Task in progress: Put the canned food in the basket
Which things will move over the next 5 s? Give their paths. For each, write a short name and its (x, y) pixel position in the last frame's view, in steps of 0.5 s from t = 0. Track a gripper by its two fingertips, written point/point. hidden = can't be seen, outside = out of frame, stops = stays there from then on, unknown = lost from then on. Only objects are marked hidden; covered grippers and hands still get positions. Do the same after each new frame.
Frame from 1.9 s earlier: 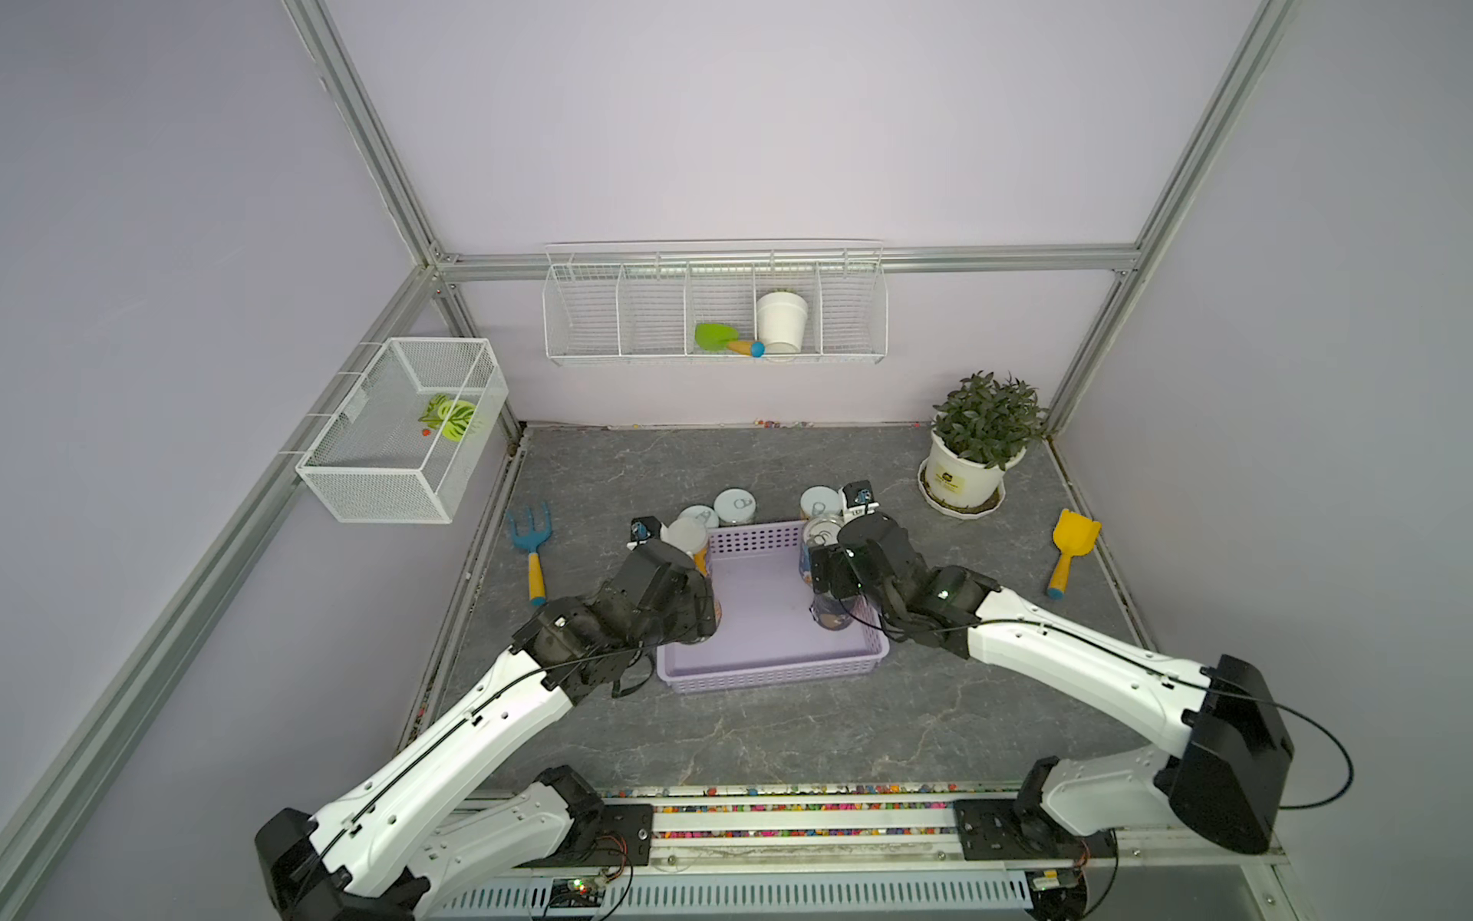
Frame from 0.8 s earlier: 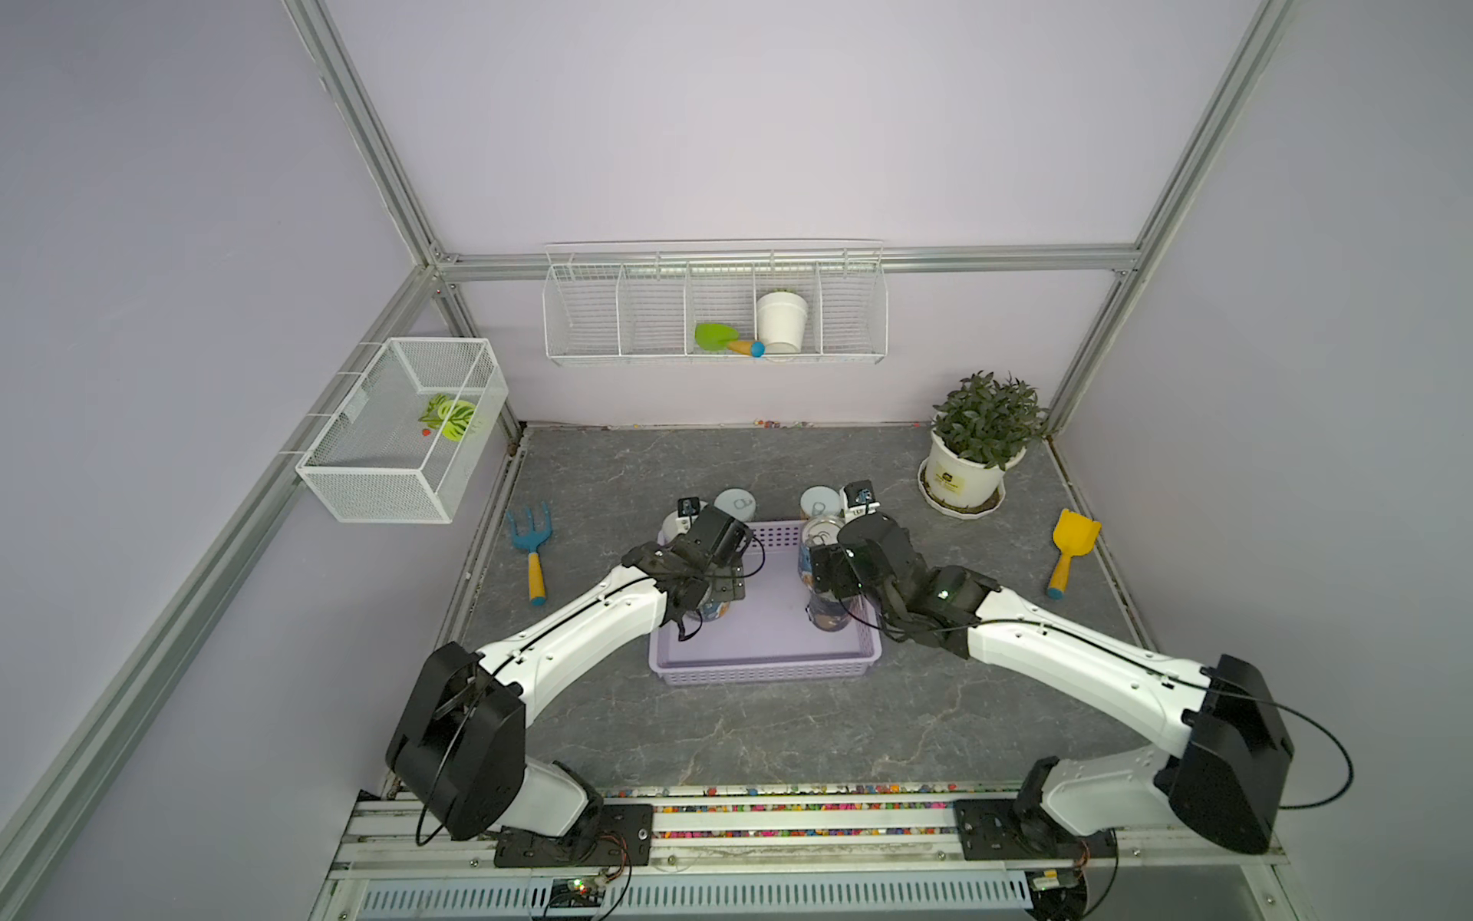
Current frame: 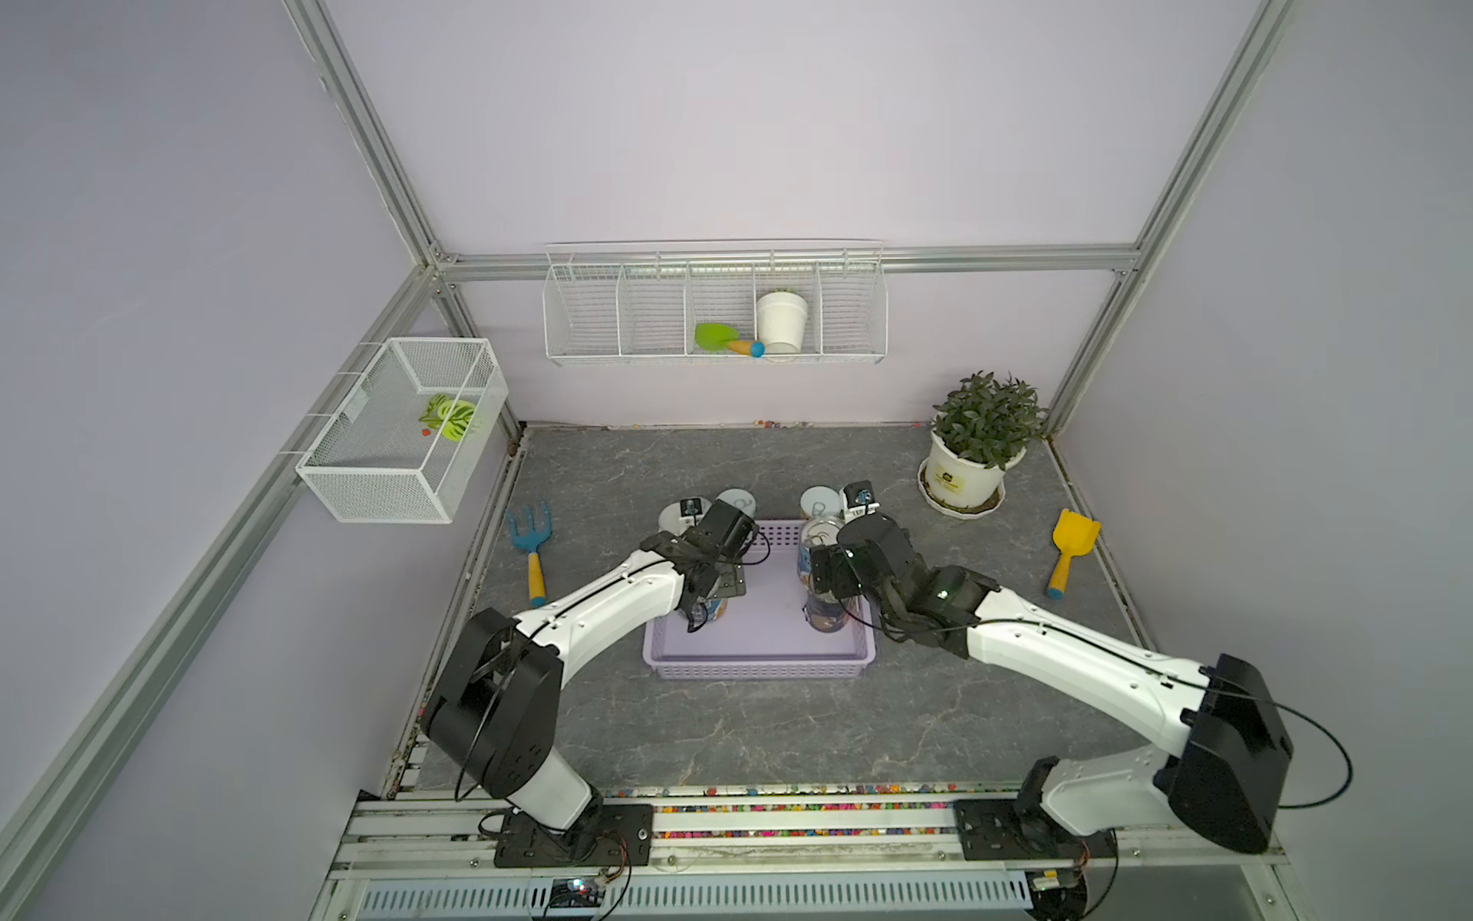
small yellow can: hidden hidden hidden hidden (870, 539) (870, 539) (871, 540) (878, 545) (893, 557) stops
left gripper: (693, 583)/(734, 596) (687, 580)/(730, 596) (679, 576)/(720, 594) (680, 572)/(720, 591) (683, 548)/(712, 572) (679, 550)/(704, 580) stops
right gripper: (815, 587)/(852, 580) (815, 587)/(852, 580) (815, 587)/(852, 580) (825, 578)/(858, 568) (873, 532)/(884, 500) (858, 504)/(889, 489) (853, 516)/(890, 515) (855, 531)/(896, 537) (871, 548)/(914, 553) stops

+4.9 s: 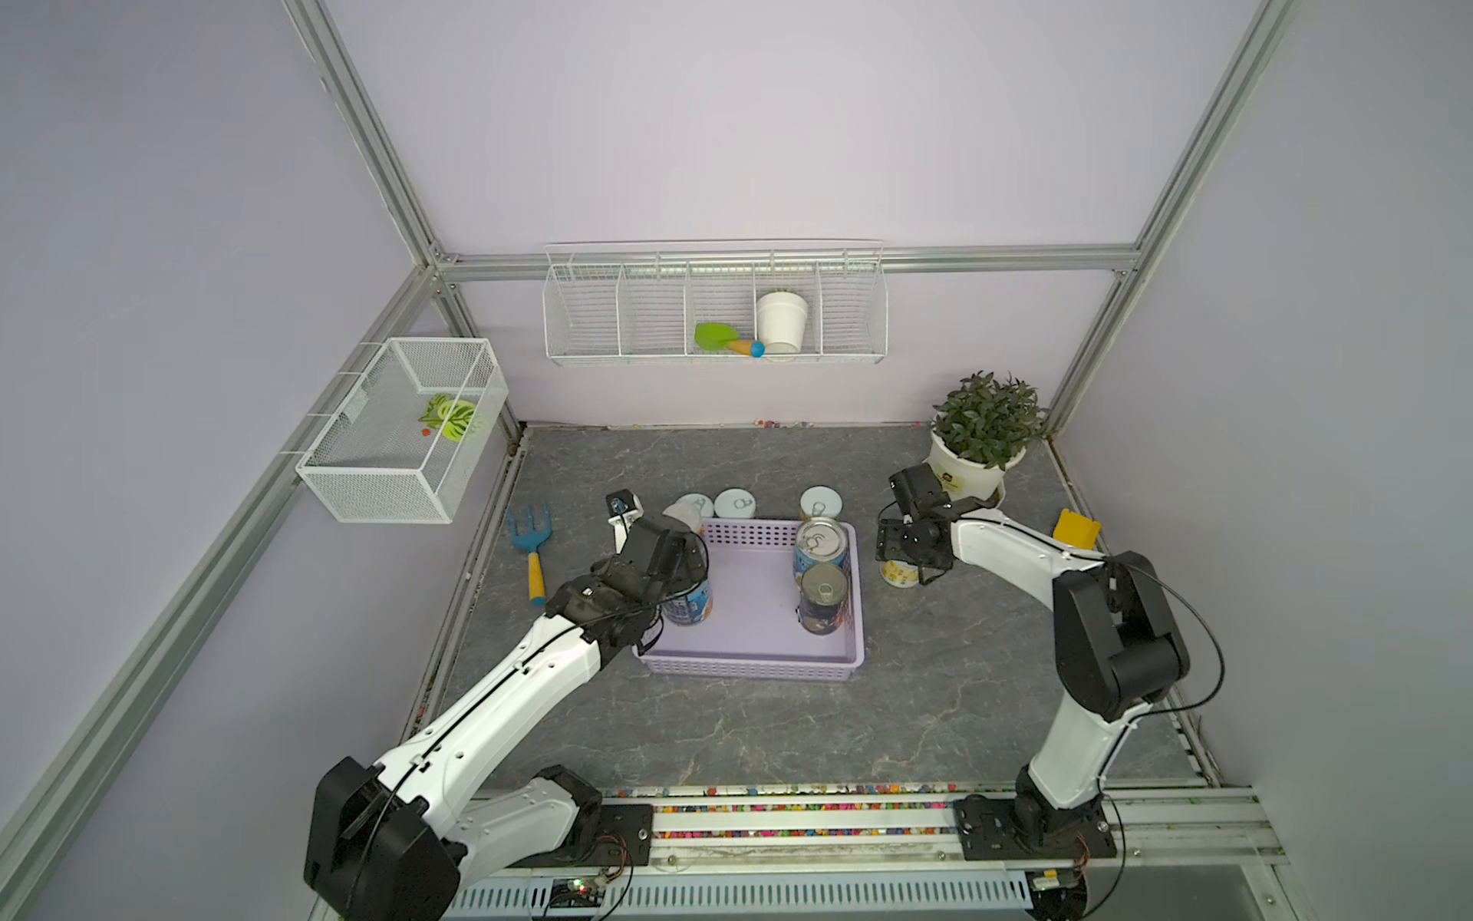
purple plastic basket: (750, 596) (750, 596) (750, 596) (750, 596) (750, 596) (750, 596) (750, 596) (750, 596) (757, 599) (771, 606) (781, 613)
small yellow can: (902, 562) (909, 550) (882, 564) (822, 605) (791, 628) hidden hidden hidden hidden hidden hidden
left gripper: (677, 550)/(702, 580) (674, 548)/(700, 578) (674, 548)/(700, 578) (672, 544)/(698, 576) (670, 542)/(696, 574) (670, 541)/(695, 573) (670, 541)/(693, 573) (668, 543)/(693, 575) (666, 544)/(691, 578) (662, 521)/(684, 555) (658, 461)/(677, 492)
right gripper: (879, 555)/(923, 560) (888, 546)/(930, 548) (875, 588)/(886, 552) (813, 631)/(831, 589) (777, 647)/(806, 615) (775, 652)/(806, 623) (782, 656)/(813, 629) (781, 653)/(814, 629) (791, 652)/(825, 629) (810, 653)/(843, 630) (823, 657)/(855, 633)

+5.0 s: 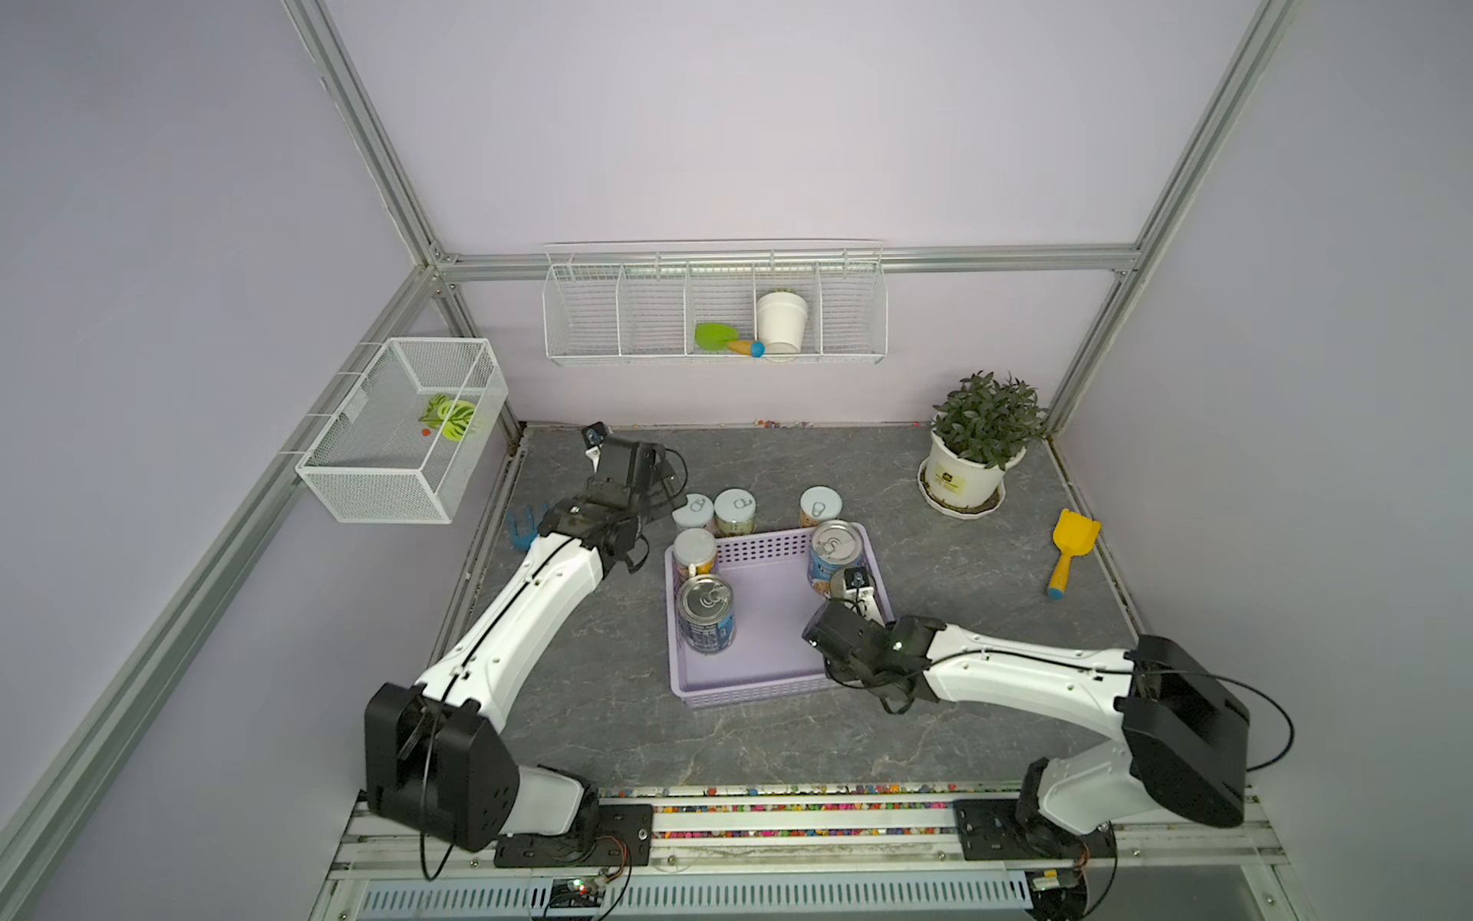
small pink can: (693, 516) (693, 516) (693, 516) (693, 516) (693, 516) (697, 518) (683, 525) (664, 520) (659, 540) (686, 589) (712, 638)
left gripper: (656, 463)/(674, 495) (693, 433)/(714, 456) (680, 472)/(720, 477) (677, 489)/(723, 490) (675, 505)/(723, 503) (674, 514)/(721, 510) (661, 521)/(707, 515) (645, 513)/(690, 503) (646, 524)/(682, 533) (679, 567)/(700, 599) (710, 609)/(722, 652)
right gripper: (822, 656)/(854, 633) (842, 663)/(865, 629) (857, 665)/(872, 626) (861, 665)/(875, 626) (859, 668)/(872, 628) (857, 670)/(872, 629) (856, 670)/(872, 629) (856, 670)/(872, 629) (873, 663)/(880, 623) (883, 655)/(886, 616) (885, 644)/(888, 606)

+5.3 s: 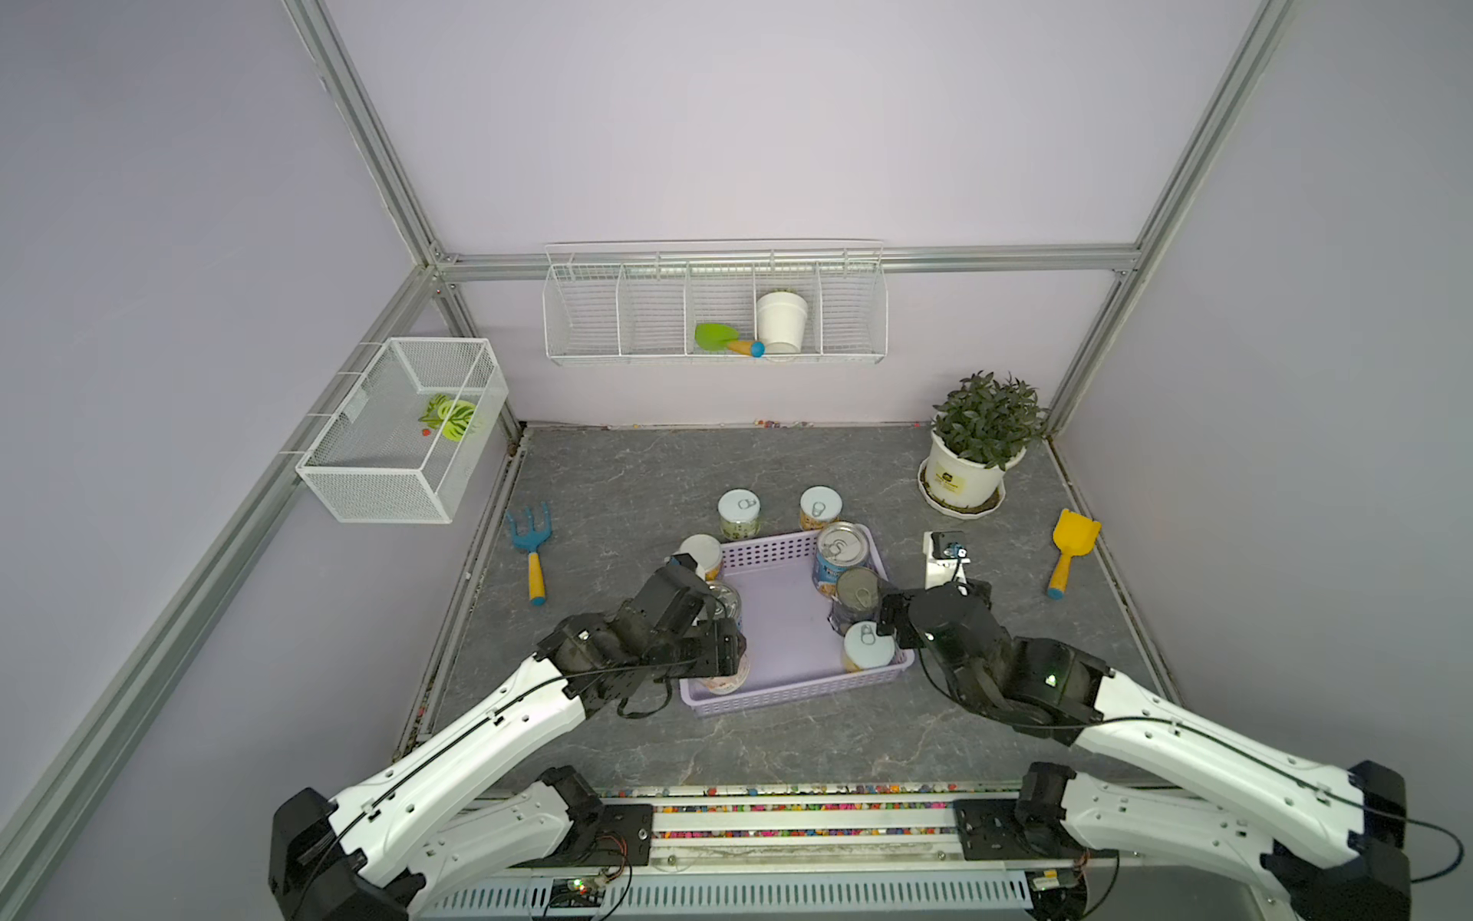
left gripper: (725, 631)/(734, 672) (736, 634)/(746, 673) (734, 638)/(746, 677) (736, 640)/(750, 677) (736, 630)/(749, 669) (732, 609)/(743, 653) (709, 585)/(722, 627) (646, 565)/(667, 599) (634, 546)/(657, 579) stops
right gripper: (884, 635)/(888, 599) (884, 635)/(889, 598) (886, 633)/(891, 596) (886, 633)/(891, 596) (884, 621)/(890, 583) (881, 594)/(888, 555) (876, 544)/(880, 501) (848, 485)/(852, 444) (812, 464)/(825, 432) (799, 474)/(832, 458) (795, 486)/(837, 476)

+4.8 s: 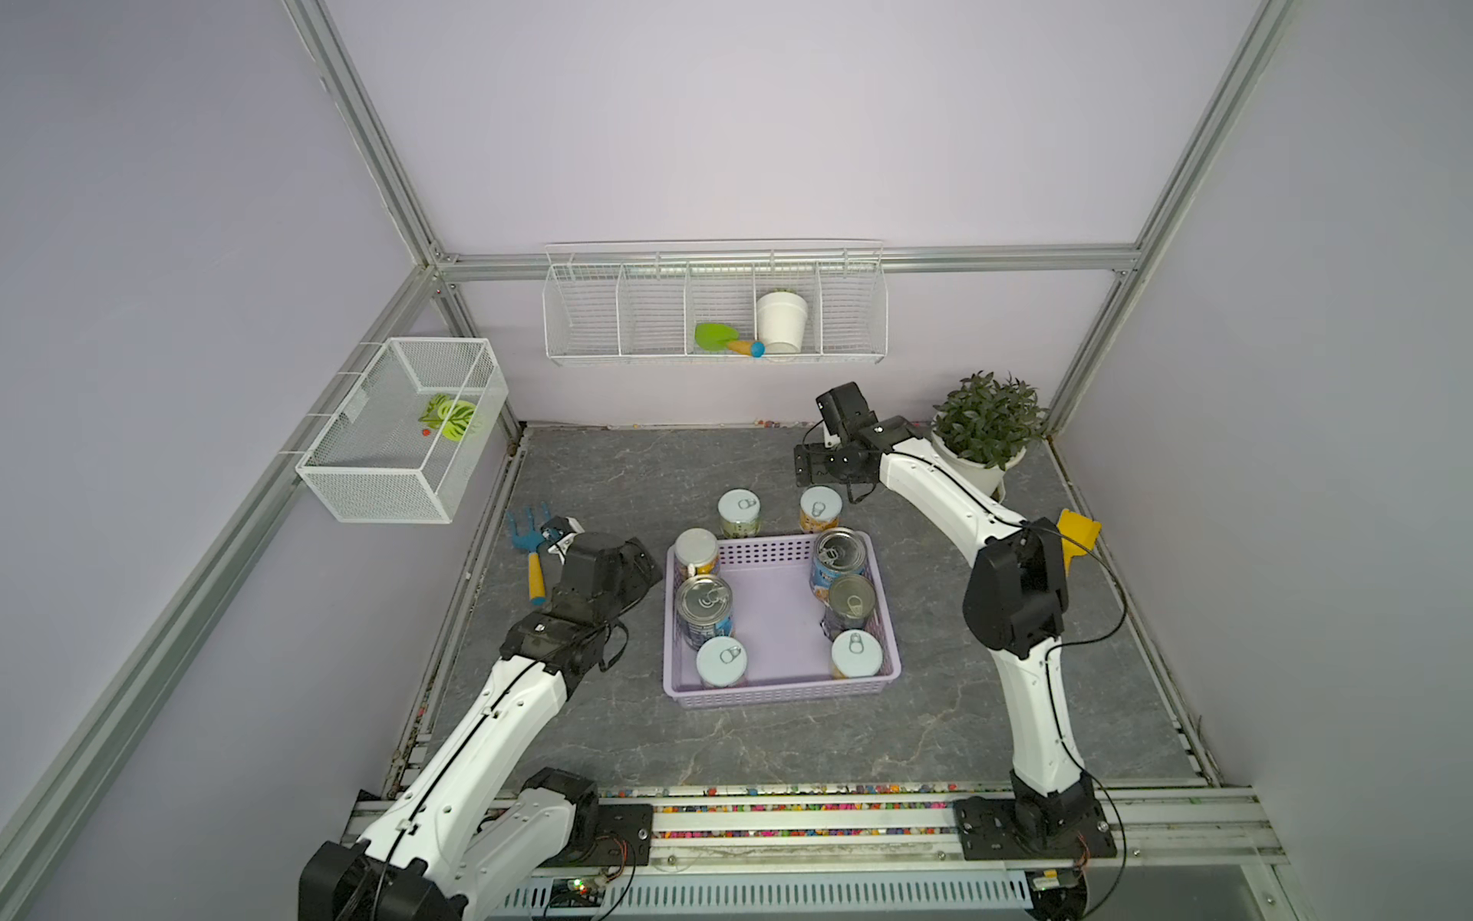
small orange can: (819, 511) (819, 511) (819, 511) (819, 511) (819, 509) (818, 495) (810, 472) (810, 488) (810, 534) (810, 599) hidden
left gripper: (638, 543)/(660, 576) (640, 544)/(663, 576) (642, 546)/(665, 578) (643, 546)/(666, 578) (644, 546)/(667, 578) (644, 546)/(667, 578) (642, 546)/(665, 578) (636, 518)/(659, 550) (638, 499)/(661, 531) (645, 486)/(668, 518) (645, 484)/(668, 516)
right gripper: (796, 479)/(835, 467) (794, 498)/(841, 491) (792, 510)/(842, 505) (793, 513)/(842, 509) (796, 511)/(840, 506) (795, 496)/(839, 490) (789, 479)/(831, 465) (798, 509)/(828, 477) (801, 560)/(826, 521) (801, 627)/(826, 588) (789, 662)/(818, 627)

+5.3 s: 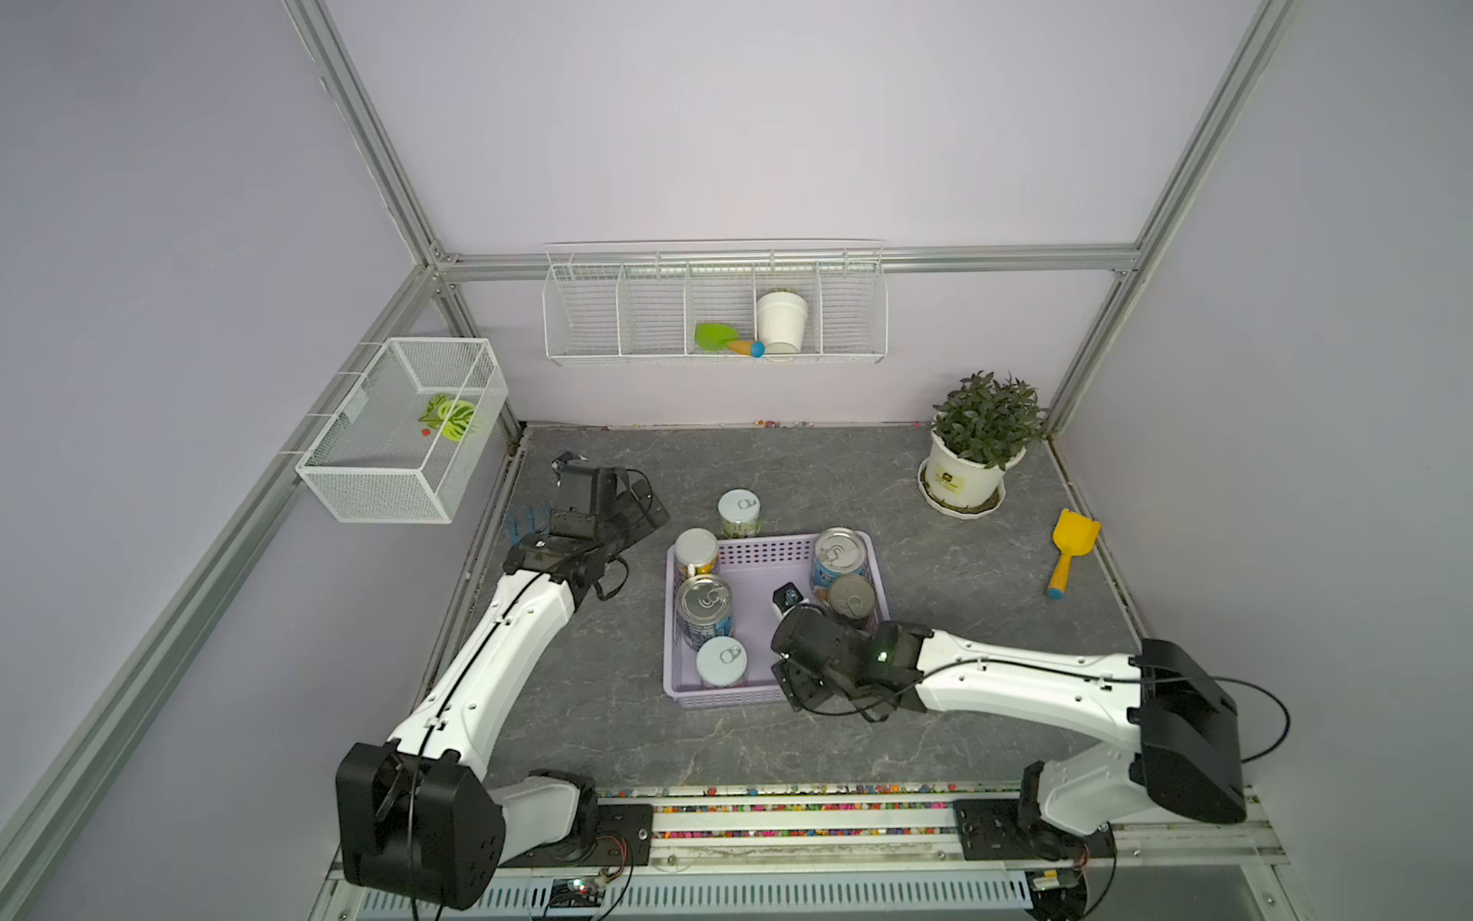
small green can: (739, 513) (739, 513) (739, 513) (739, 513) (739, 513) (739, 513) (739, 513) (739, 513) (738, 509) (750, 509) (773, 527)
left gripper: (644, 484)/(667, 516) (645, 484)/(668, 516) (646, 484)/(669, 516) (654, 477)/(674, 509) (727, 437)/(739, 472) (723, 486)/(766, 488) (721, 499)/(768, 498) (720, 505)/(766, 503) (719, 504)/(763, 503) (730, 503)/(774, 508) (755, 523)/(796, 534)
right gripper: (780, 679)/(813, 647) (778, 674)/(813, 646) (775, 669)/(814, 645) (771, 665)/(817, 645) (789, 670)/(817, 633) (817, 677)/(829, 631) (815, 677)/(827, 631) (815, 677)/(826, 631) (816, 677)/(827, 631) (831, 677)/(840, 633) (849, 677)/(854, 635)

